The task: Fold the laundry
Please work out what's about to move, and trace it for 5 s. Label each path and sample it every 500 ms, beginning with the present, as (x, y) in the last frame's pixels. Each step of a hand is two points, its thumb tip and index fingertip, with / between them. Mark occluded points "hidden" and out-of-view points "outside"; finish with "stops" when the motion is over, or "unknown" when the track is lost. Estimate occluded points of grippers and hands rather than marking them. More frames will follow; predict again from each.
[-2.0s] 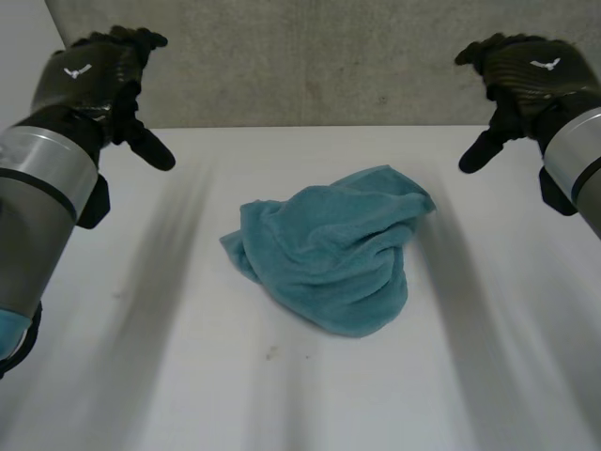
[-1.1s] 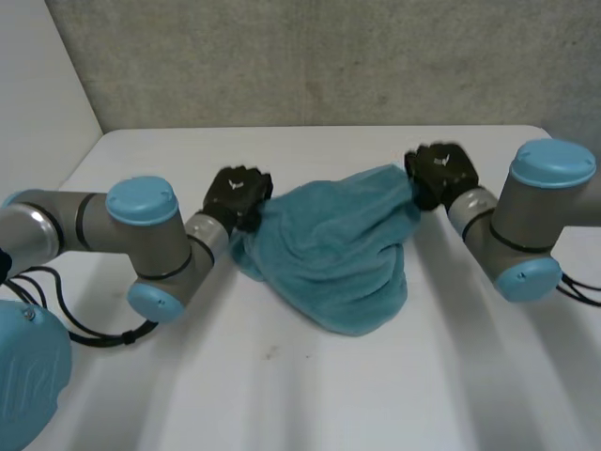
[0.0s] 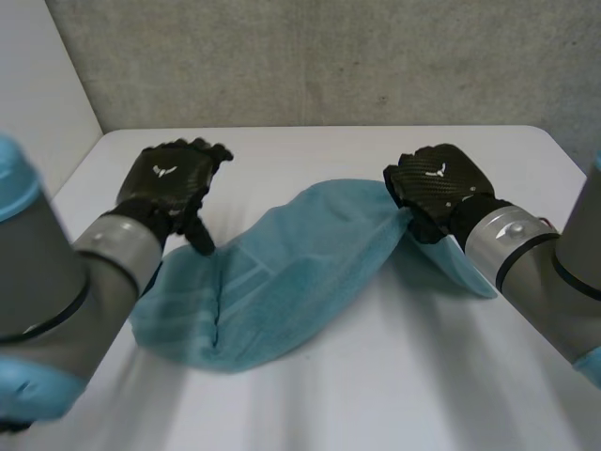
teal towel: (296, 272) (315, 280) (307, 276) (304, 240) (319, 77) (332, 136) (345, 195) (351, 235) (349, 244) (355, 245) (362, 246)
left robot hand: (208, 251)/(229, 157) (316, 296)/(335, 233) (284, 267)/(299, 221) (243, 216)/(254, 180) (164, 75)/(169, 23) (197, 131)/(214, 81) (229, 187)/(259, 138) (251, 229)/(285, 188) (255, 244)/(281, 216) (252, 234)/(275, 208) (250, 224)/(269, 200)
right robot hand: (417, 234)/(396, 199) (411, 174)/(391, 139) (412, 199)/(392, 166) (419, 194)/(400, 160) (447, 64)/(438, 21) (435, 118)/(422, 78) (424, 172)/(407, 135) (416, 207)/(396, 172) (417, 211)/(396, 175) (426, 204)/(406, 169) (436, 197)/(416, 163)

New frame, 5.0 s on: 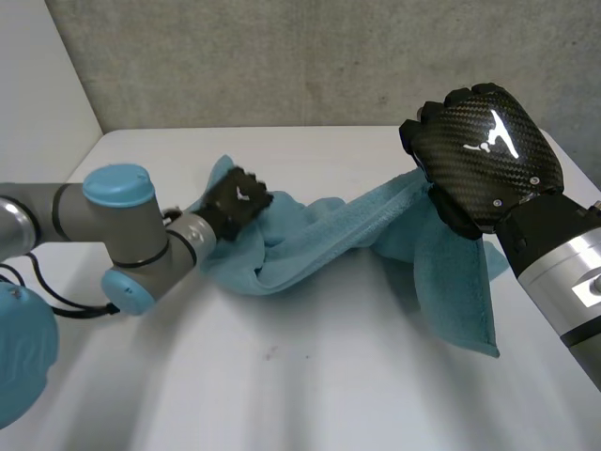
teal towel: (362, 246) (355, 246) (305, 274) (302, 268) (305, 266) (308, 268) (313, 261) (301, 255) (287, 258) (294, 242) (321, 189)
left robot hand: (250, 224)/(269, 200) (167, 194)/(184, 155) (143, 284)/(162, 240) (137, 295)/(165, 237) (120, 319)/(150, 259) (139, 300)/(165, 248) (126, 246)/(142, 204) (71, 221)/(80, 189) (61, 225)/(70, 193) (64, 218)/(73, 185) (65, 190)/(77, 149)
right robot hand: (436, 197)/(416, 163) (471, 202)/(454, 169) (453, 288)/(433, 263) (455, 269)/(439, 240) (456, 274)/(443, 242) (459, 281)/(443, 247) (465, 267)/(449, 233) (471, 285)/(471, 221) (452, 337)/(450, 275) (451, 277)/(453, 234) (544, 188)/(526, 146)

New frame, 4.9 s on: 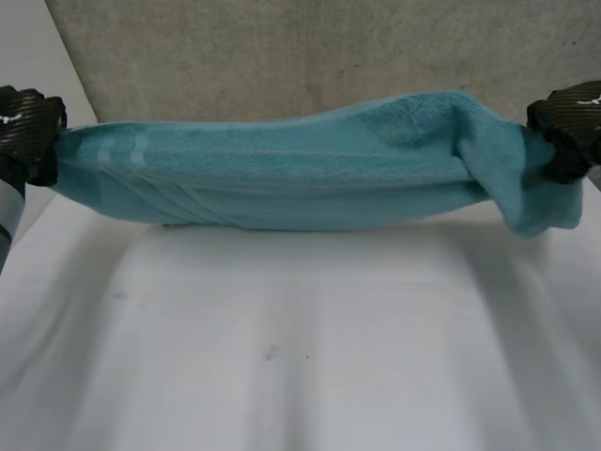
teal towel: (315, 169) (346, 271) (331, 252) (316, 233) (313, 229) (317, 225) (292, 204) (310, 277) (302, 260) (302, 265) (302, 268)
left robot hand: (52, 179)/(62, 136) (120, 235)/(137, 201) (122, 234)/(135, 199) (124, 233)/(134, 198) (120, 237)/(129, 201) (102, 221)/(110, 189) (29, 173)/(42, 118) (101, 248)/(119, 213) (107, 237)/(119, 200) (98, 245)/(113, 185) (96, 254)/(112, 179)
right robot hand: (548, 173)/(534, 129) (526, 246)/(492, 216) (502, 256)/(472, 219) (477, 265)/(453, 221) (479, 270)/(469, 222) (529, 227)/(520, 198) outside (511, 236)/(486, 202) (496, 217)/(482, 183) (517, 240)/(501, 184) (531, 269)/(514, 214)

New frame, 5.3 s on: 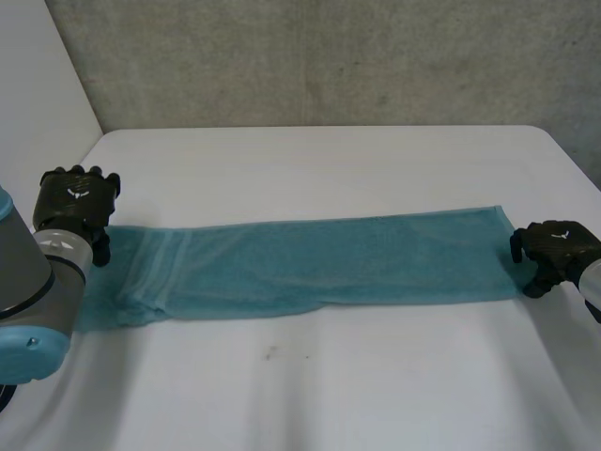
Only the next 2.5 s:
teal towel: (302, 268) (347, 275) (375, 286) (329, 288) (329, 287) (305, 294)
left robot hand: (102, 261)/(115, 181) (100, 262)/(114, 179) (94, 254)/(106, 167) (128, 254)/(144, 167) (226, 272)/(254, 191) (155, 264)/(178, 173)
right robot hand: (531, 291)/(517, 258) (559, 279)/(551, 258) outside (293, 297)/(262, 249) (425, 315)/(402, 241) (377, 249)/(351, 204)

